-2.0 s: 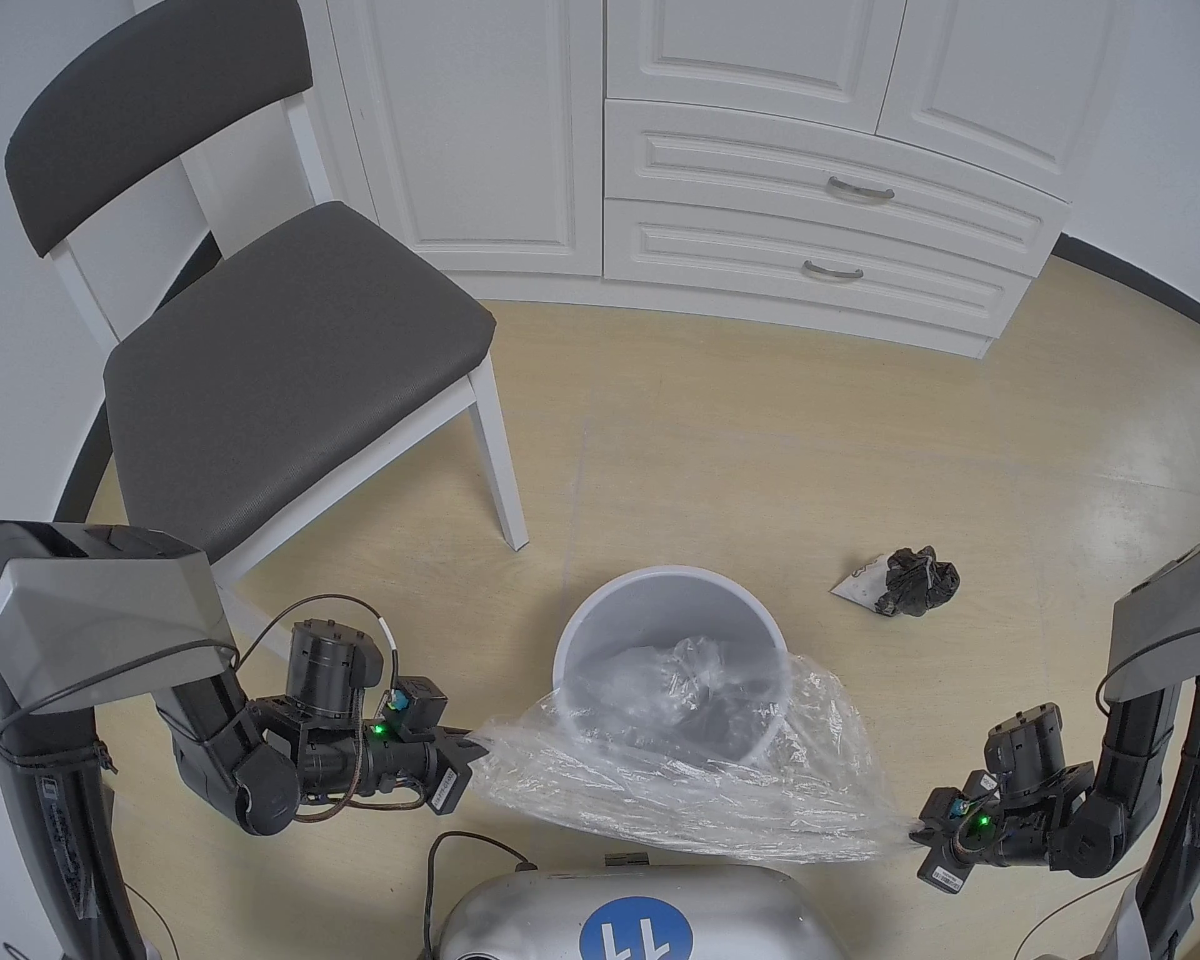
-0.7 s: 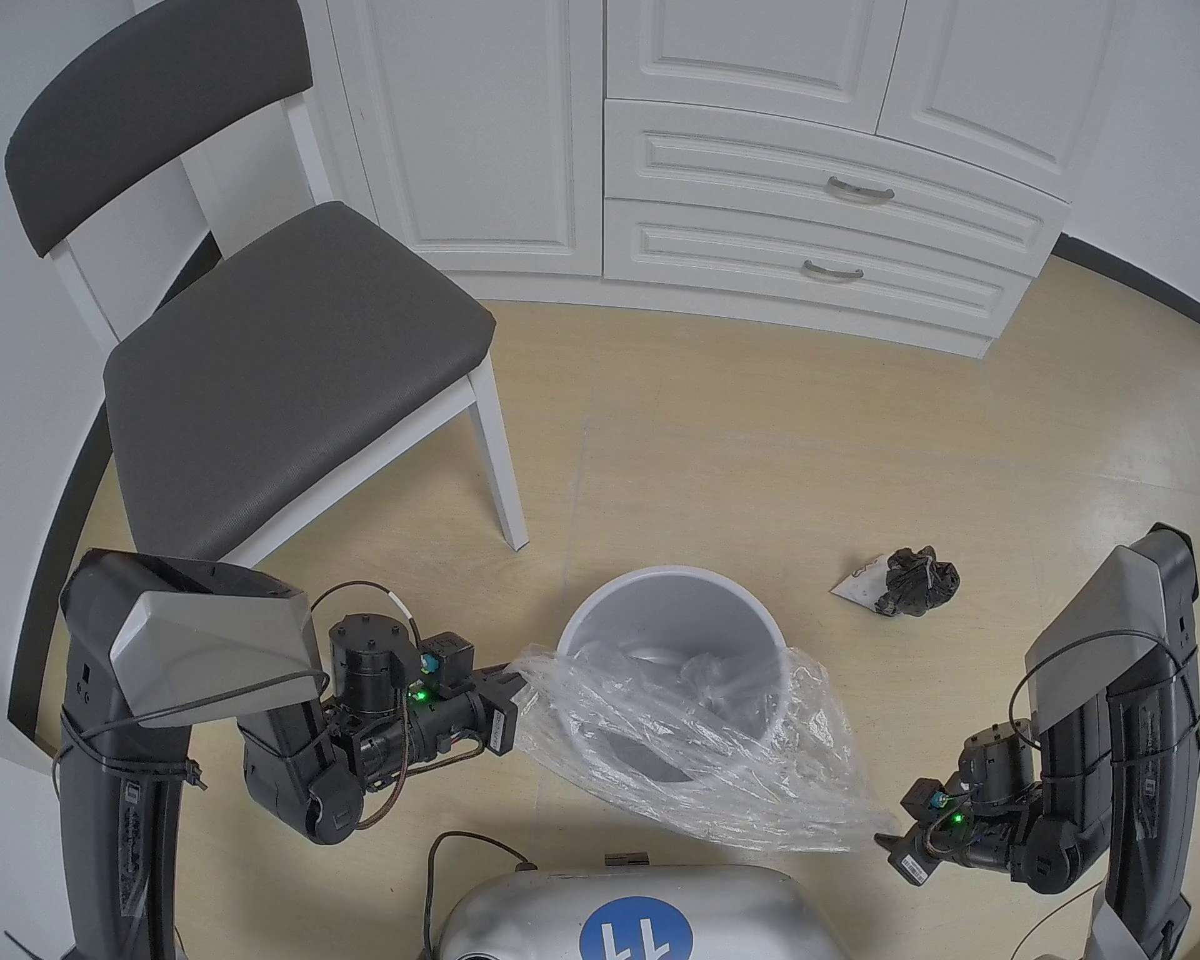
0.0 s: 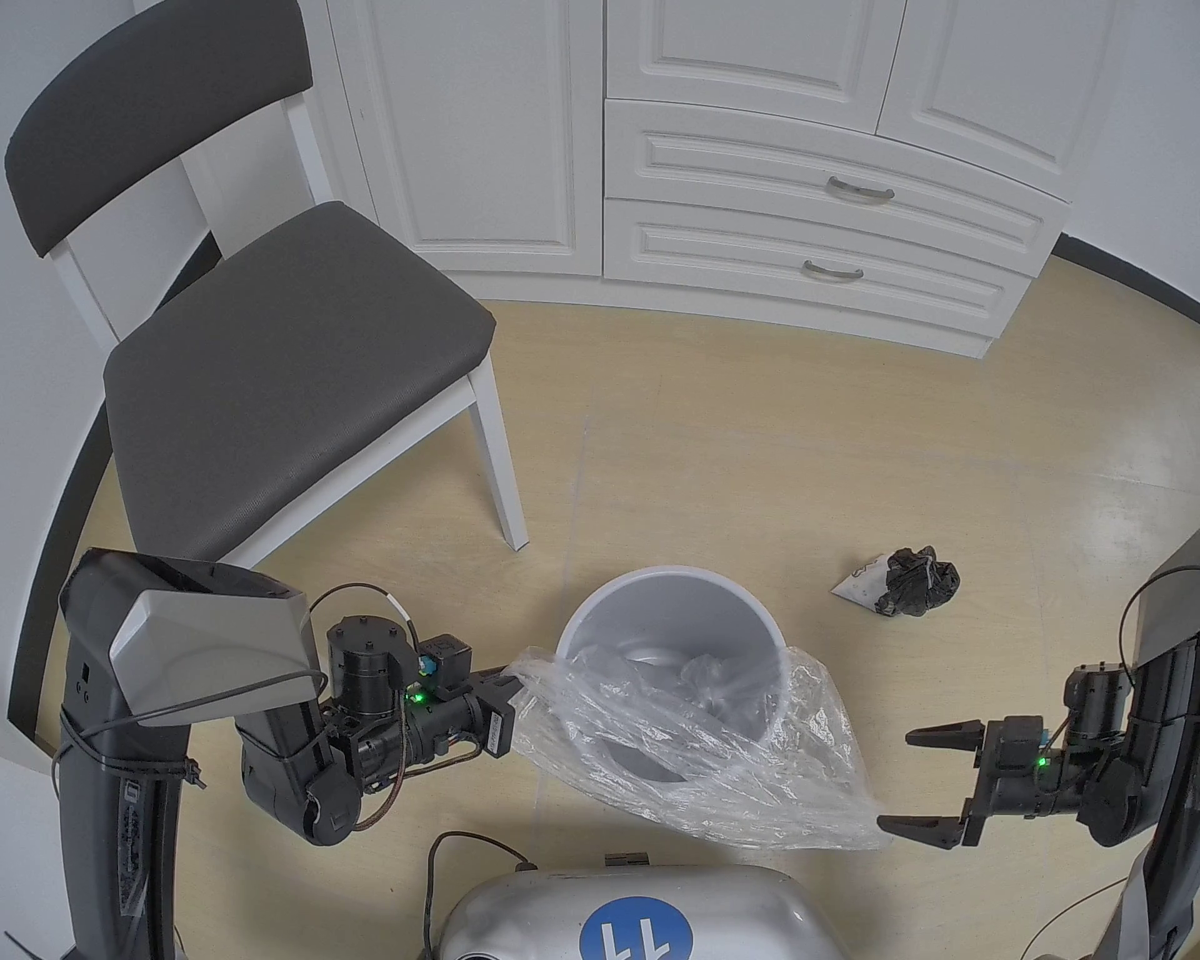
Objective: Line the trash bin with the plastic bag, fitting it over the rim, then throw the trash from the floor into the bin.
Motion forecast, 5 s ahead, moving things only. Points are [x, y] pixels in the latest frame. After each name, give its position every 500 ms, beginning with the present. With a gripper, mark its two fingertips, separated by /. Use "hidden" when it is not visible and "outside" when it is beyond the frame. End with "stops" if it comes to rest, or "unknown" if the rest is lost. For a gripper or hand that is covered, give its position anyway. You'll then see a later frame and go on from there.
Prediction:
clear plastic bag: [699, 744] [699, 744] [691, 746] [684, 746] [681, 746] [679, 744] [677, 728] [673, 704] [669, 688] [663, 682] [659, 681]
robot's left gripper: [520, 672]/[524, 674] [519, 671]/[525, 674] [482, 650]/[557, 697] [441, 644]/[487, 717] [398, 613]/[443, 683] [390, 601]/[437, 670] [386, 590]/[434, 662] [388, 591]/[435, 663] [390, 593]/[437, 665] stops
robot's right gripper: [882, 826]/[909, 746] [878, 769]/[924, 695] [788, 720]/[869, 647] [629, 740]/[708, 640] [638, 774]/[698, 675] [628, 764]/[685, 672] [669, 668]/[672, 664] [684, 562]/[687, 558] [720, 504]/[728, 498] [683, 535]/[762, 470] [674, 639]/[748, 543]

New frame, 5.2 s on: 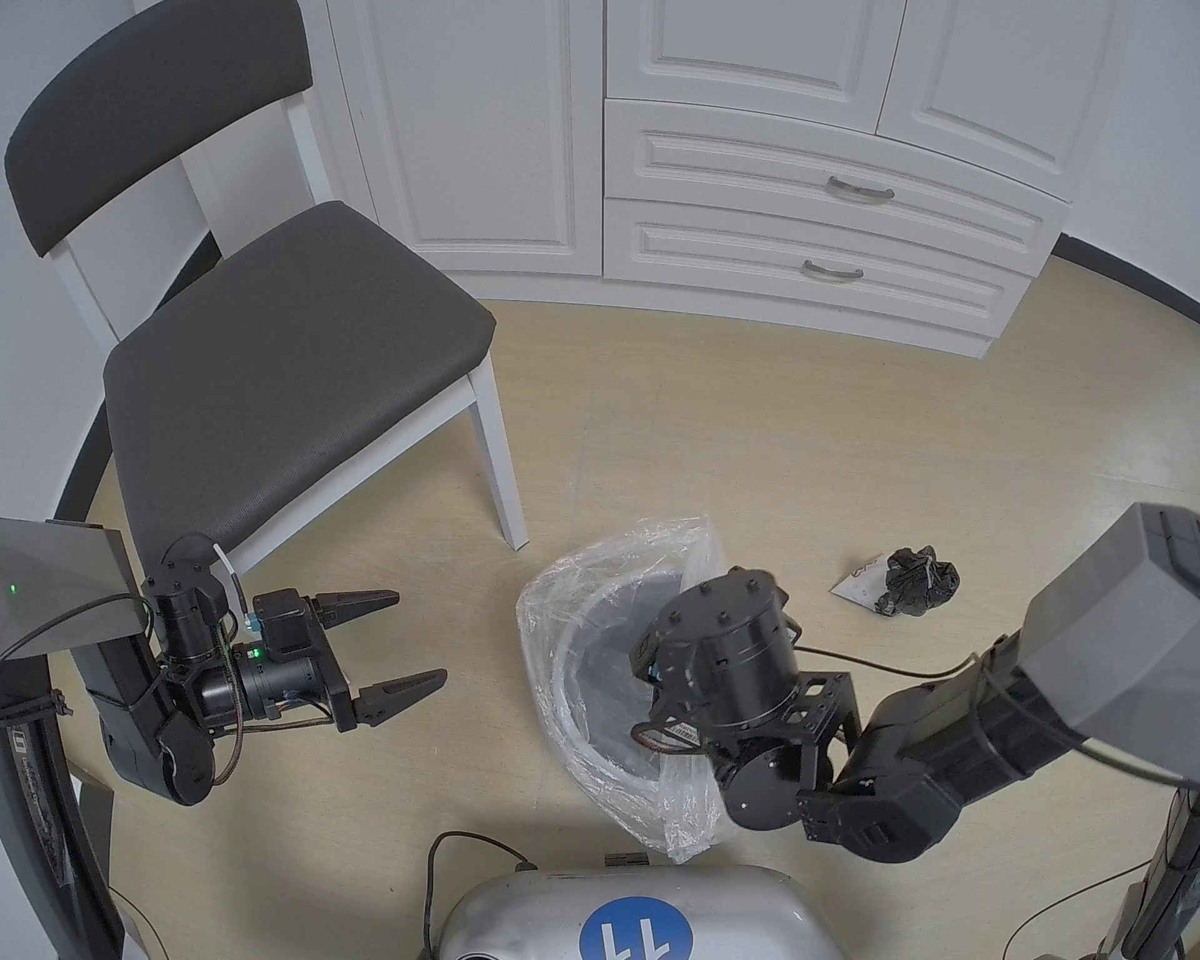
robot's left gripper: [394, 600]/[441, 673] [397, 602]/[443, 677] [397, 603]/[444, 677] [397, 601]/[443, 675] [401, 628]/[447, 703] [375, 631]/[441, 688] [334, 617]/[410, 665] [347, 602]/[429, 653] [367, 563]/[454, 618] [343, 529]/[424, 585] [344, 533]/[425, 590]
robot's right gripper: [667, 670]/[736, 574] [655, 707]/[710, 618] [624, 720]/[678, 632] [692, 697]/[731, 635] [707, 659]/[711, 656] [691, 645]/[696, 642] [596, 647]/[601, 646] [624, 641]/[629, 641] [647, 624]/[652, 624] [605, 607]/[609, 608] [609, 602]/[613, 604]

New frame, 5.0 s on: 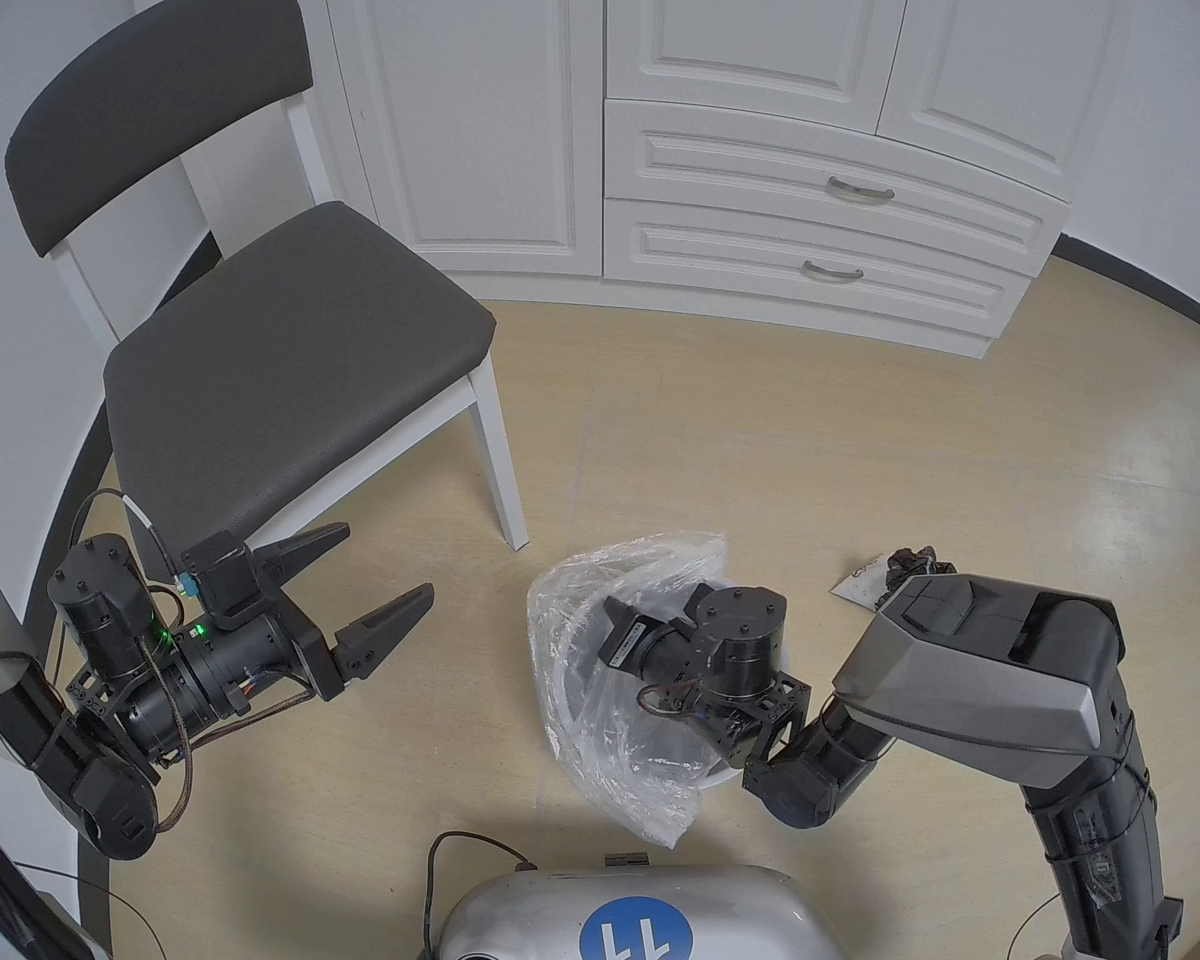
clear plastic bag: [643, 677] [646, 675] [651, 673] [664, 669] [673, 671] [677, 675] stops
robot's left gripper: [344, 533]/[425, 590] [346, 534]/[427, 592] [349, 535]/[429, 593] [352, 541]/[432, 599] [354, 547]/[434, 604] [364, 560]/[444, 618] [368, 564]/[447, 621] [367, 565]/[446, 621] [366, 565]/[445, 620] [360, 560]/[439, 615] [343, 546]/[417, 604]
robot's right gripper: [609, 602]/[613, 604] [668, 606]/[671, 608] [708, 567]/[711, 568] [781, 583]/[786, 581] [808, 633]/[812, 630] [798, 696]/[801, 693] [801, 685]/[804, 683] [802, 686]/[829, 667] [804, 677]/[874, 619] [835, 646]/[907, 585] [741, 649]/[822, 579]

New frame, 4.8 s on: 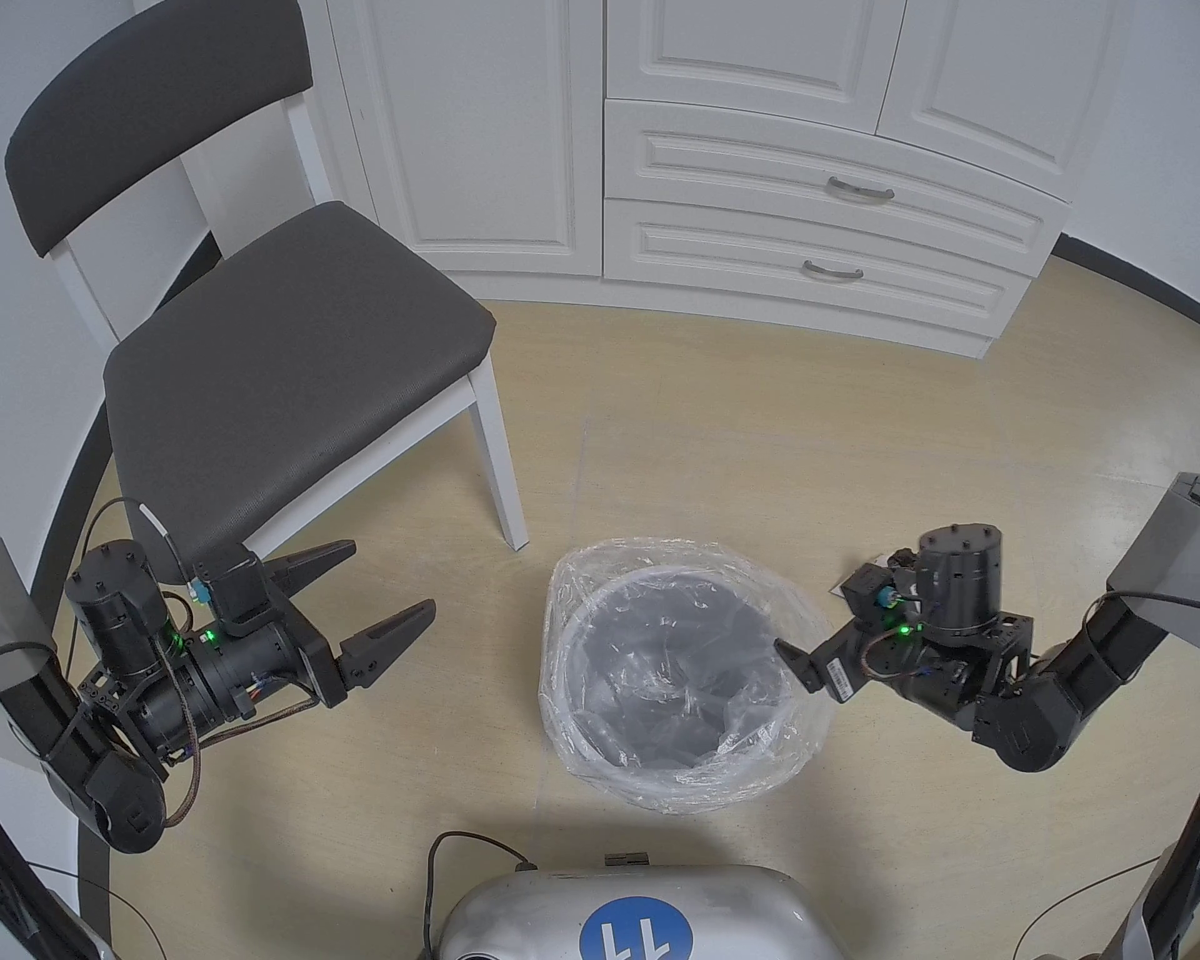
clear plastic bag: [684, 673] [684, 673] [685, 674] [686, 675] [668, 657] [653, 619] [656, 634] [658, 647] stops
light grey trash bin: [671, 677] [671, 677] [672, 677] [675, 678] [657, 664] [640, 630] [644, 646] [647, 659] stops
robot's left gripper: [350, 549]/[427, 606] [328, 544]/[394, 606] [318, 539]/[384, 599] [316, 538]/[382, 598] [314, 536]/[380, 594] [314, 535]/[379, 592] [313, 534]/[378, 590] [315, 537]/[380, 594] [353, 561]/[418, 619] [427, 547]/[499, 581] [476, 552]/[555, 563]
robot's right gripper: [783, 641]/[860, 575] [704, 697]/[783, 617] [748, 773]/[813, 688] [752, 798]/[816, 720] [704, 766]/[773, 700] [670, 718]/[745, 662] [682, 742]/[754, 684] [709, 779]/[775, 709] [763, 716]/[844, 640] [745, 636]/[839, 602] [725, 589]/[814, 585]

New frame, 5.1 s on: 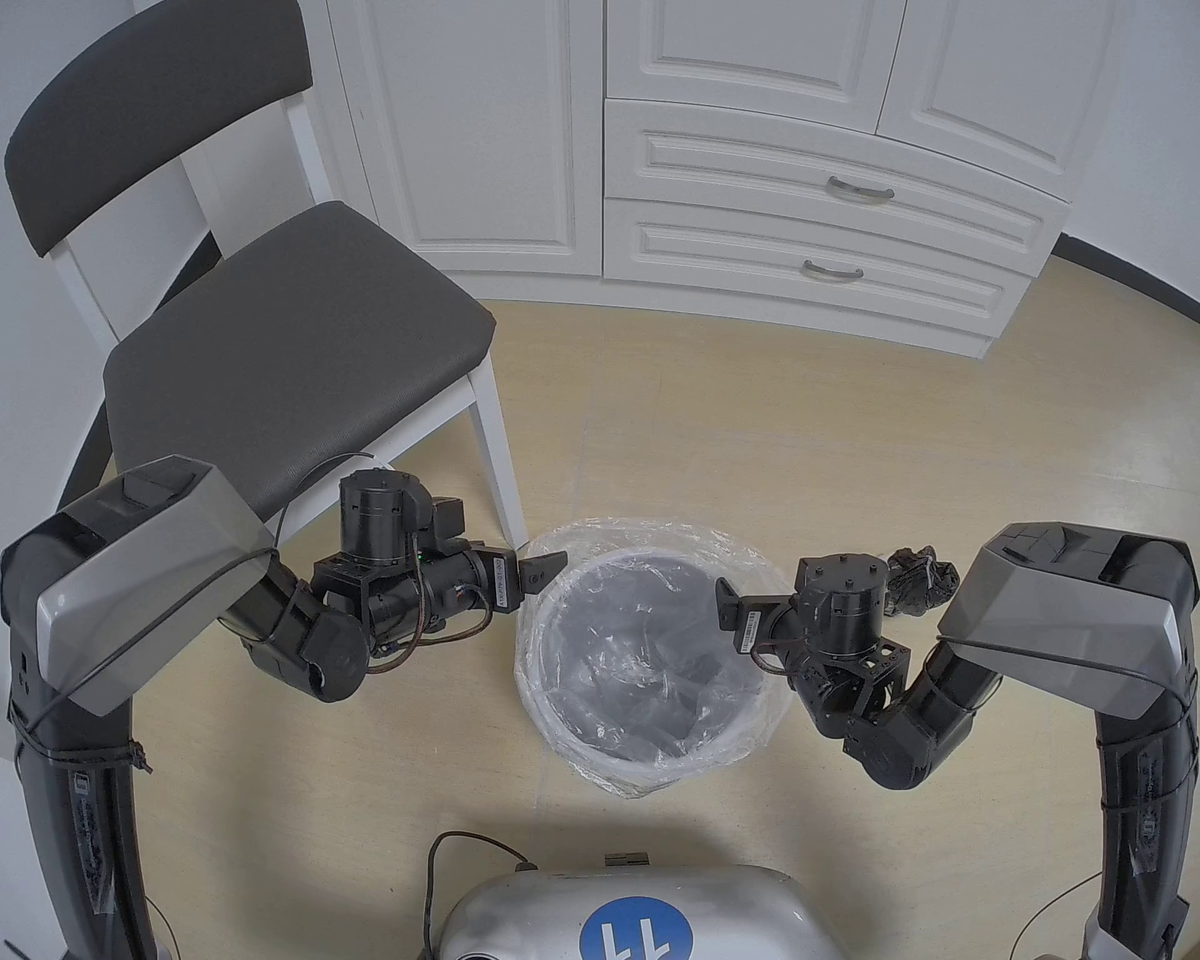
clear plastic bag: [656, 654] [656, 653] [656, 659] [655, 666] [649, 674] [650, 672] [647, 674] [642, 677] [646, 679] stops
robot's left gripper: [480, 549]/[559, 558] [480, 558]/[555, 563] [462, 565]/[533, 565] [462, 583]/[532, 584] [449, 604]/[517, 603] [443, 582]/[514, 581] [443, 578]/[515, 579] [444, 587]/[515, 589] [463, 621]/[533, 626] [460, 628]/[530, 635] [407, 591]/[476, 598]
robot's right gripper: [726, 582]/[814, 581] [751, 562]/[833, 568] [758, 552]/[837, 563] [761, 560]/[836, 573] [756, 573]/[831, 586] [791, 598]/[873, 598] [781, 647]/[860, 640] [761, 676]/[836, 673] [775, 674]/[853, 665] [760, 631]/[847, 618] [681, 653]/[771, 605]

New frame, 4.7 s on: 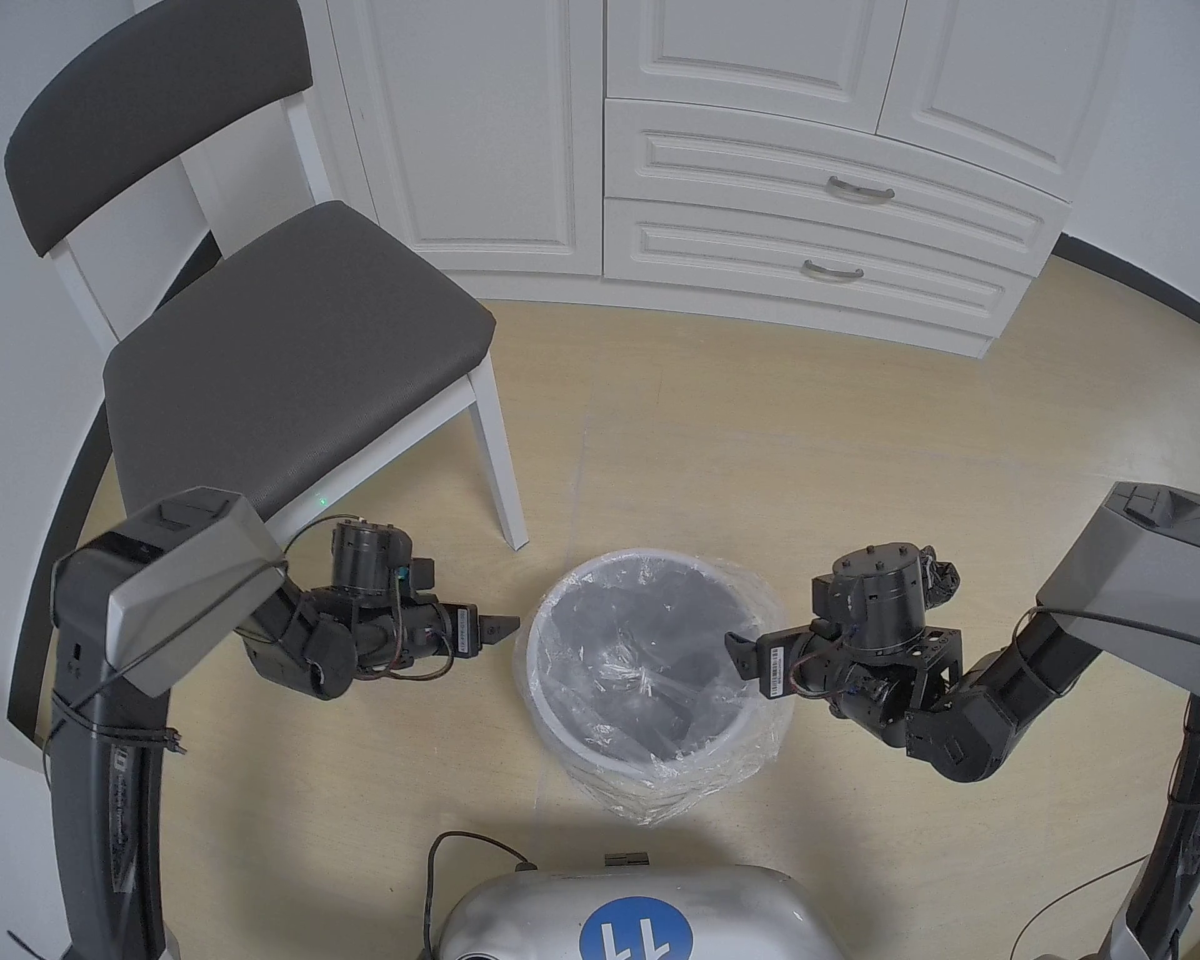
robot's left gripper: [443, 616]/[513, 622] [381, 559]/[452, 570] [379, 530]/[446, 548] [377, 524]/[443, 546] [377, 518]/[444, 542] stops
robot's right gripper: [734, 636]/[825, 616] [657, 656]/[745, 600] [649, 687]/[726, 624] [642, 736]/[714, 666] [605, 785]/[676, 707] [594, 777]/[666, 701] [606, 697]/[685, 630] [597, 737]/[671, 668] [589, 755]/[661, 684] [584, 753]/[656, 682] [590, 768]/[659, 698]

